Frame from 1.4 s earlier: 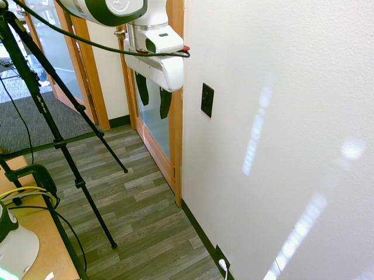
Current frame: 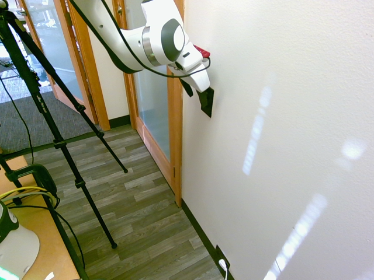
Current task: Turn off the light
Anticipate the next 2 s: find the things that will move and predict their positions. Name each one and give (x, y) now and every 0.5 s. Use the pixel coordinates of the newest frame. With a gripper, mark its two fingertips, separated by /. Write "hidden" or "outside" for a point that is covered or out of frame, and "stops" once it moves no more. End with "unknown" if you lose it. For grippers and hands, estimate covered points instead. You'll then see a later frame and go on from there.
gripper: (204, 103)/(192, 94) (205, 100)/(194, 92) (207, 98)/(202, 94) (205, 100)/(203, 99) (203, 106)/(203, 106)

